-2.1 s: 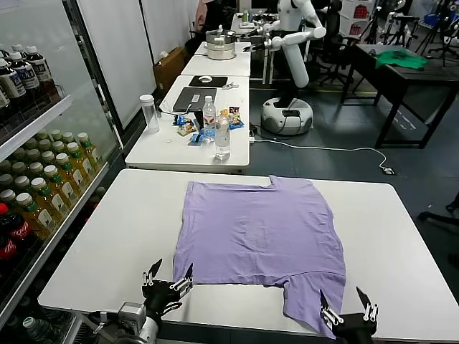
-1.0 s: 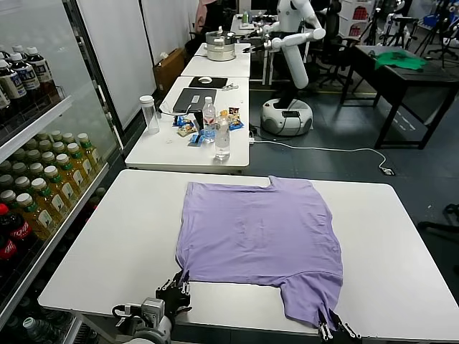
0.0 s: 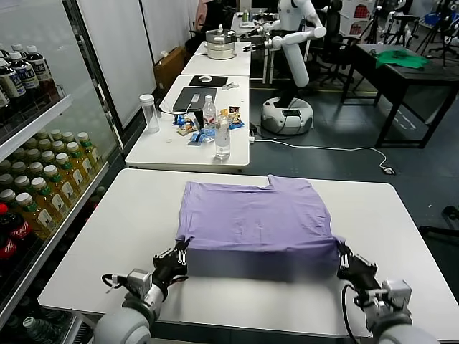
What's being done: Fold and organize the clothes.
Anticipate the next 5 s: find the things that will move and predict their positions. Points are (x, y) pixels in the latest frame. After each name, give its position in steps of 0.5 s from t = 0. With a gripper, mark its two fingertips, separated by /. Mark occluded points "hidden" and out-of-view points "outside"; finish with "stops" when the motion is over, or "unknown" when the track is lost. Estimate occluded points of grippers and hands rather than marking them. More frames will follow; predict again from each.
purple T-shirt: (260, 224) (259, 218) (259, 217) (259, 217) (259, 219) (260, 231) (262, 254) stops
robot's left gripper: (188, 239)/(190, 240) (190, 228)/(192, 229) (180, 223)/(195, 227) (177, 233)/(199, 238) (183, 239)/(190, 240) (183, 254)/(185, 254) (168, 264)/(180, 266) (160, 226)/(187, 231) (171, 208)/(195, 212) (179, 211)/(195, 214) (187, 216)/(189, 217)
robot's right gripper: (334, 226)/(331, 227) (322, 215)/(319, 216) (334, 221)/(317, 224) (337, 242)/(319, 243) (329, 251)/(326, 251) (340, 277)/(338, 278) (362, 260)/(345, 262) (335, 207)/(309, 210) (319, 190)/(296, 192) (312, 201)/(300, 201) (307, 206)/(306, 206)

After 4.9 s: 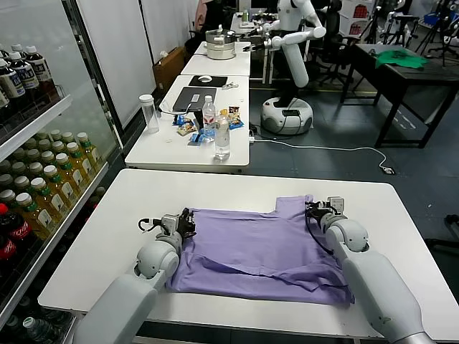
purple T-shirt: (262, 254) (260, 254) (263, 262) (263, 269) (263, 269) (261, 269) (225, 265) (200, 260) (225, 259) (229, 262) (230, 262)
robot's left gripper: (186, 216)/(191, 216) (186, 216)/(187, 216) (184, 237)/(185, 237) (173, 244)/(184, 247) (167, 250)/(195, 252) (177, 257)/(193, 257) (149, 254)/(152, 254) (138, 225)/(141, 224) (220, 229)/(222, 228) (246, 232)/(258, 230) (187, 243)/(215, 243)
robot's right gripper: (307, 206)/(305, 206) (321, 204)/(319, 204) (338, 233)/(336, 233) (344, 247)/(332, 248) (351, 258)/(323, 261) (351, 257)/(322, 261) (352, 255)/(323, 258) (352, 259)/(322, 261) (355, 260)/(325, 262) (353, 260)/(324, 262) (350, 261)/(321, 262)

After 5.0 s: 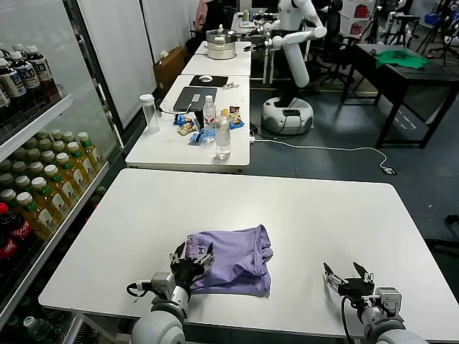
purple T-shirt: (230, 262) (229, 262) (231, 262) (185, 256) (145, 241) (186, 244) (217, 253) (219, 253) (215, 250) (251, 239) (264, 234)
robot's left gripper: (187, 243)/(215, 243) (180, 256)/(201, 257) (195, 262)/(199, 261) (164, 241)/(166, 240) (122, 204)/(124, 203) (216, 221)/(218, 221) (249, 228)/(266, 229) (180, 234)/(211, 233) (156, 236)/(188, 234) (155, 238)/(187, 236) (158, 239)/(190, 238)
robot's right gripper: (350, 261)/(321, 262) (352, 262)/(323, 263) (353, 261)/(323, 262) (354, 261)/(324, 261) (349, 260)/(319, 260) (346, 258)/(316, 258) (336, 250)/(307, 251) (282, 238)/(257, 240) (249, 234)/(236, 235) (278, 220)/(276, 221) (320, 209)/(302, 212)

